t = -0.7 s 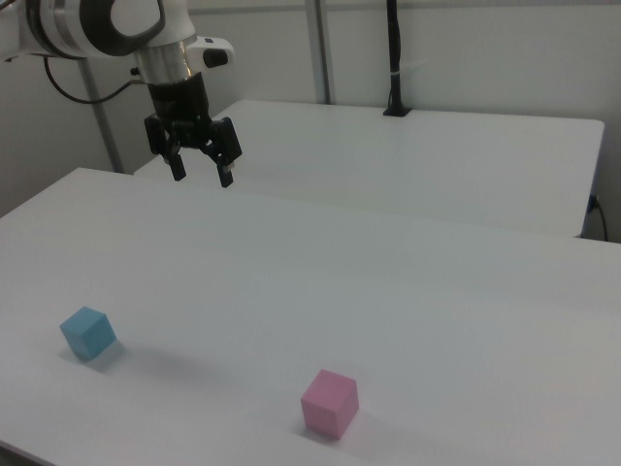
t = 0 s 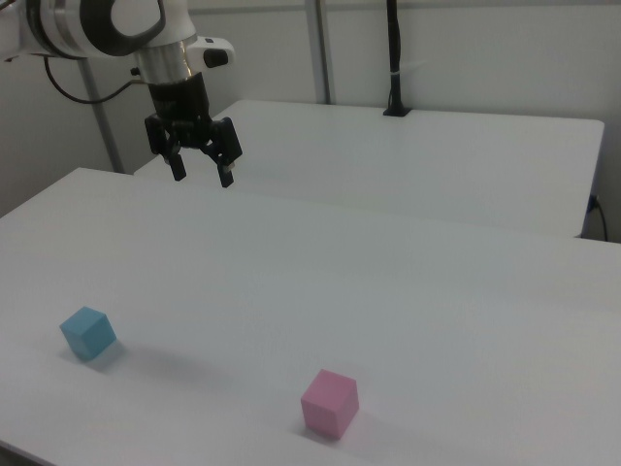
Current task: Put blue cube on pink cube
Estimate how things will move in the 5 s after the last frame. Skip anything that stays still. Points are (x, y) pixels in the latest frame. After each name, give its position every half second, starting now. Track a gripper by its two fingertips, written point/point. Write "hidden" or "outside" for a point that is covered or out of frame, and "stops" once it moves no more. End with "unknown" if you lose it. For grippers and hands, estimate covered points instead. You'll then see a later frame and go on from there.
blue cube: (88, 333) (88, 333) (88, 333) (88, 333) (88, 333) (88, 333) (88, 333) (88, 332) (88, 332) (83, 308) (96, 257)
gripper: (228, 186)/(185, 181) (228, 186)/(185, 181) (227, 187)/(183, 181) (183, 185)/(142, 180) (87, 194)/(52, 190) (52, 243)/(14, 237) (84, 308)/(49, 300) (96, 326)/(63, 317) (102, 333)/(74, 326) (99, 323)/(78, 318) (88, 240)/(66, 236)

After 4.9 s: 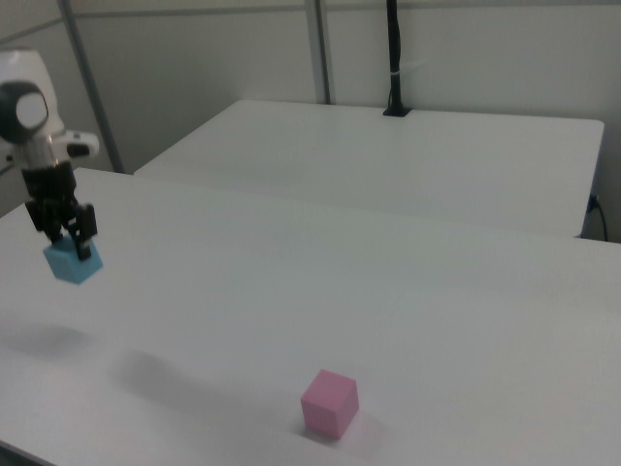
blue cube: (73, 258) (151, 255) (227, 255) (263, 289) (299, 323) (327, 353) (326, 363) (324, 370) stops
gripper: (87, 262)/(65, 258) (135, 228)/(111, 224) (249, 257)/(221, 251) (313, 290)/(283, 282) (332, 313)/(299, 304) (350, 359)/(315, 350) (346, 364)/(311, 355) (346, 378)/(312, 368) (343, 375)/(309, 366) (349, 373)/(306, 362) (342, 323)/(289, 312)

